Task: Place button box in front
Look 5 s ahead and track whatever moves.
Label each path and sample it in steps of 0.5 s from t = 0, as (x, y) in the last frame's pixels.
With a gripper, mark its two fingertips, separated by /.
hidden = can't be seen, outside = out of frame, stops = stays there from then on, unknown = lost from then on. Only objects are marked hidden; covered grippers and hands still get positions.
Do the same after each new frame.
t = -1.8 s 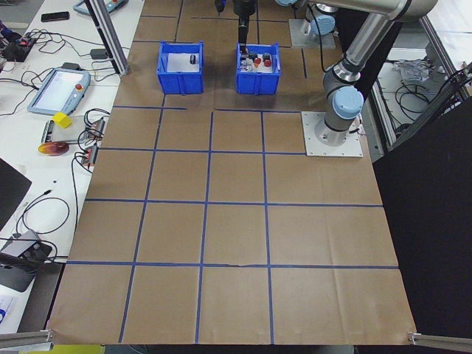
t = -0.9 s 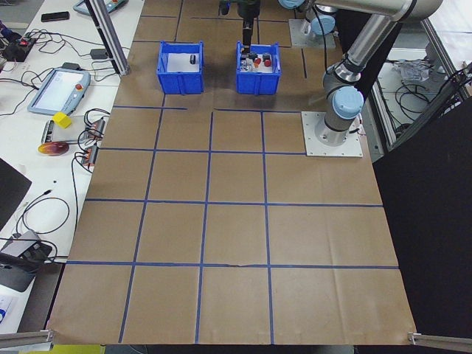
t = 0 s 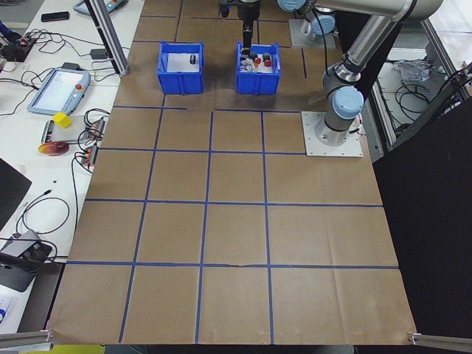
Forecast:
blue bin with buttons: (257, 69) (257, 69) (257, 69) (257, 69) (257, 69) (257, 69) (257, 69) (257, 69) (252, 67) (245, 65) (215, 69)
blue bin with dark cylinder: (181, 68) (181, 68) (181, 68) (181, 68) (181, 68) (181, 68) (181, 68) (181, 68) (176, 55) (172, 41) (178, 25)
left gripper: outside outside outside (176, 36)/(195, 40) (183, 48)/(203, 50) (189, 58)/(209, 59) (193, 64)/(208, 65) (198, 65)/(203, 65) (192, 53)/(197, 53) (187, 41)/(192, 42) outside
right gripper: (246, 57)/(248, 46) (252, 60)/(261, 54) (258, 63)/(273, 62) (262, 65)/(283, 67) (264, 63)/(285, 65) (266, 61)/(286, 63) (268, 63)/(286, 64) (275, 66)/(280, 66) (271, 63)/(276, 63) (264, 61)/(269, 61) (234, 64)/(239, 65)

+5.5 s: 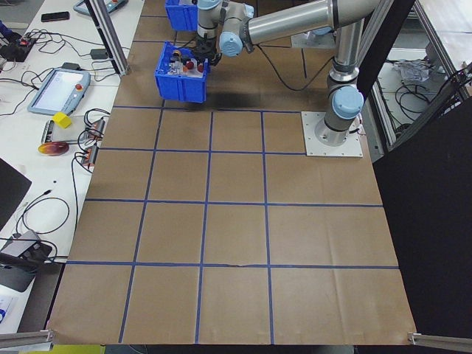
blue bin with dark cylinder: (186, 8) (198, 6) (209, 3) (216, 2) (220, 5) (225, 10) (231, 15) (236, 28) (241, 41) (246, 54) (248, 60)
left gripper: outside outside outside outside outside outside (246, 8)/(249, 10) (254, 21)/(258, 22) (258, 34)/(263, 35) (262, 48)/(267, 48) (261, 47)/(270, 48)
right gripper: (202, 67)/(207, 68) (198, 63)/(203, 63) (194, 58)/(199, 59) (194, 58)/(201, 58) (198, 55)/(207, 58) (203, 46)/(213, 54) (208, 38)/(219, 51) (212, 46)/(215, 57) (215, 46)/(216, 58) (218, 46)/(218, 58) (219, 47)/(219, 58)

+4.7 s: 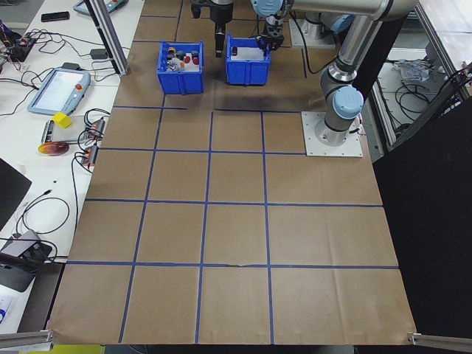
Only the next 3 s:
left gripper: (264, 54)/(269, 54) (259, 42)/(272, 44) (254, 31)/(274, 35) outside outside outside outside

